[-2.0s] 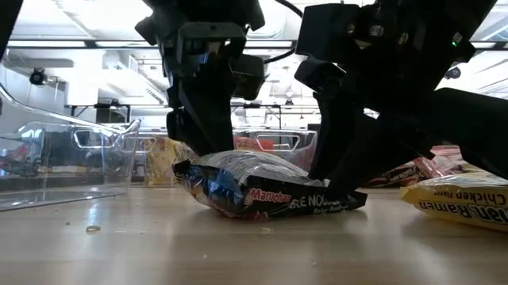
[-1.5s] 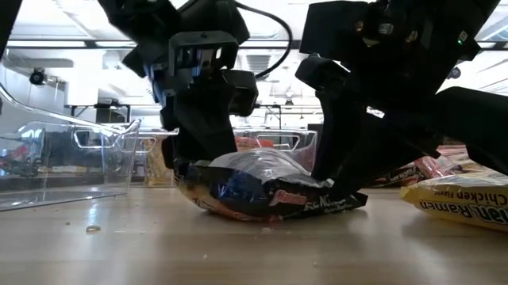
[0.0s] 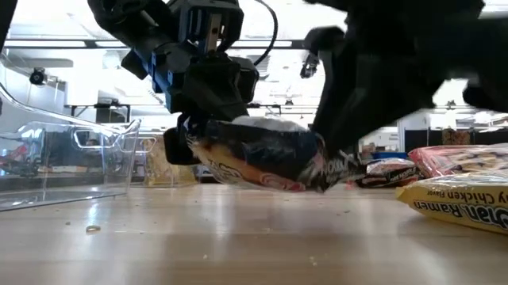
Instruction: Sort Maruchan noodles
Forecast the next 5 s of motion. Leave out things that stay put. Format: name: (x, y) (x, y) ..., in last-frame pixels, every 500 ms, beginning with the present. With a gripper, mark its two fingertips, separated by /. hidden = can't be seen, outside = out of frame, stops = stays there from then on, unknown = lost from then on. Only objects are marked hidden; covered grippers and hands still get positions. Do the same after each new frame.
black Fire Noodle packet: (268, 155) (268, 166) (267, 177) (267, 180) (268, 178) (274, 173) (281, 167) (282, 165) (283, 166) (284, 164) (278, 169)
robot's left gripper: (245, 152)/(250, 136) (234, 135)/(238, 124) (218, 135)/(220, 126) (198, 157)/(201, 151) (201, 159)/(204, 155) (221, 142)/(227, 130) (238, 127)/(249, 100) (248, 150)/(265, 119) (265, 162)/(285, 128) (279, 155)/(301, 119) (276, 169)/(297, 140)
robot's right gripper: (325, 167)/(315, 158) (344, 87)/(332, 88) (336, 109)/(328, 111) (302, 157)/(302, 156) (321, 196)/(321, 196) (339, 222)/(339, 222) (336, 222)/(336, 222) (335, 222)/(335, 222) (327, 219)/(327, 219) (325, 218)/(325, 218) (322, 217)/(322, 216)

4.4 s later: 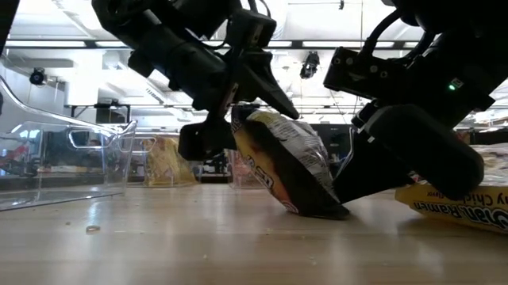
black Fire Noodle packet: (286, 163) (279, 168) (277, 168) (262, 160) (232, 89) (182, 58) (129, 41) (81, 36) (44, 54) (29, 65) (37, 71)
robot's left gripper: (274, 155)/(295, 119) (275, 171)/(298, 139) (279, 161)/(289, 146) (265, 152)/(272, 140) (232, 86)/(237, 76) outside (124, 27)/(127, 14) (88, 35)/(94, 26) (46, 51)/(58, 44) (26, 60)/(43, 58) (32, 69)/(50, 70)
robot's right gripper: (326, 219)/(326, 219) (322, 217)/(322, 217) (325, 216)/(325, 216) (336, 175)/(336, 175) (346, 135)/(346, 135) (375, 84)/(375, 84) (390, 95)/(390, 95) (391, 100)/(391, 100) stops

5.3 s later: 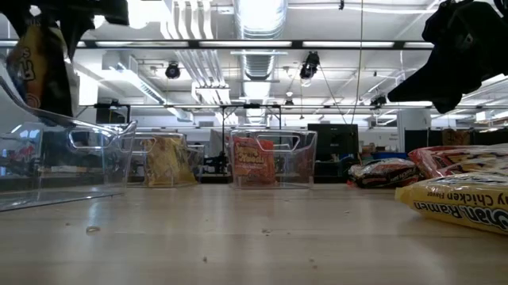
black Fire Noodle packet: (41, 75) (57, 95) (95, 112) (89, 111) (80, 112) (72, 114) (73, 128) (76, 142) (79, 155) (83, 159) (65, 170)
clear plastic bin: (59, 154) (59, 154) (62, 154) (66, 153) (67, 153) (67, 153) (67, 153) (67, 153) (67, 153) (71, 153) (73, 153)
robot's left gripper: (40, 70)/(60, 72) (49, 86)/(69, 90) (83, 102)/(99, 103) (76, 99)/(92, 101) (71, 100)/(87, 102) (54, 100)/(71, 103) (63, 110)/(78, 113) (68, 122)/(83, 125) (67, 126)/(87, 130) (67, 124)/(109, 131) (61, 104)/(111, 117)

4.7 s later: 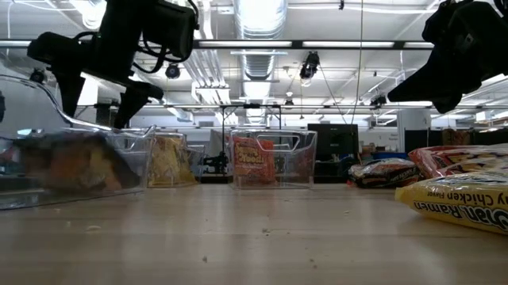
black Fire Noodle packet: (73, 164) (60, 173) stops
robot's left gripper: (68, 122)/(112, 131) (52, 95)/(111, 106) (129, 59)/(169, 25) (148, 49)/(182, 10) (158, 31)/outside (159, 28)/(170, 8) outside outside (244, 13)/outside (266, 15)/outside (263, 34)/(262, 20)
robot's right gripper: (391, 100)/(391, 100) (391, 100)/(391, 100) (391, 100)/(391, 100) (391, 100)/(391, 100) (391, 100)/(391, 100) (391, 100)/(391, 100) (391, 100)/(391, 100) (388, 95)/(388, 95) (390, 92)/(390, 92) (388, 104)/(388, 105) (378, 113)/(381, 129)

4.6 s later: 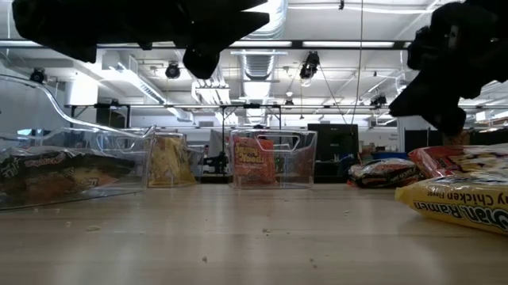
red ramen packet: (465, 163) (465, 163) (465, 163) (465, 163) (466, 164) (462, 166) (446, 165) (446, 165) (446, 165) (419, 158) (406, 159)
black noodle packet: hidden hidden hidden hidden hidden hidden (425, 185) (425, 185) (425, 185) (387, 184) (374, 184)
robot's left gripper: (267, 14)/outside (261, 35)/(259, 22) (250, 42)/(247, 29) (246, 40)/(243, 27) (248, 41)/(245, 28) (248, 43)/(245, 30) (249, 49)/(247, 36) (268, 81)/(270, 67) (316, 85)/(319, 70) (350, 115)/(356, 102) (354, 121)/(360, 106)
robot's right gripper: (391, 112)/(391, 115) (374, 115)/(378, 131) (348, 98)/(352, 109) (431, 120)/(434, 130) (459, 153)/(456, 160) (455, 166)/(449, 174) (412, 150)/(408, 165) (415, 123)/(427, 137) (479, 138)/(490, 150) (438, 164)/(444, 175) (409, 168)/(415, 179)

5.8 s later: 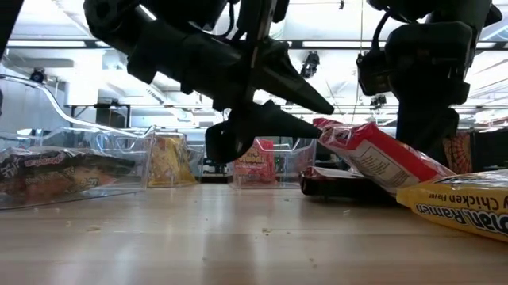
red ramen packet: (385, 159) (379, 160) (373, 161) (365, 163) (356, 164) (348, 165) (343, 165) (338, 165) (328, 158) (300, 127) (271, 95)
black noodle packet: (352, 184) (346, 184) (341, 184) (335, 185) (328, 185) (321, 185) (314, 186) (307, 186) (302, 186) stops
robot's left gripper: (320, 129)/(329, 110) (319, 132)/(328, 114) (317, 136)/(328, 114) (309, 150)/(329, 114) (300, 161)/(322, 127) (289, 172)/(313, 139) (299, 161)/(319, 133) (298, 163)/(313, 143) (303, 146)/(312, 132) (294, 99)/(301, 88) (265, 86)/(270, 82)
robot's right gripper: (400, 170)/(404, 180) (392, 170)/(393, 177) (389, 170)/(389, 176) (380, 170)/(379, 174) (380, 211)/(379, 209) (380, 218)/(379, 215) (359, 207)/(360, 208) (350, 188)/(351, 192) (367, 119)/(364, 131) (402, 113)/(391, 131) (405, 126)/(394, 142)

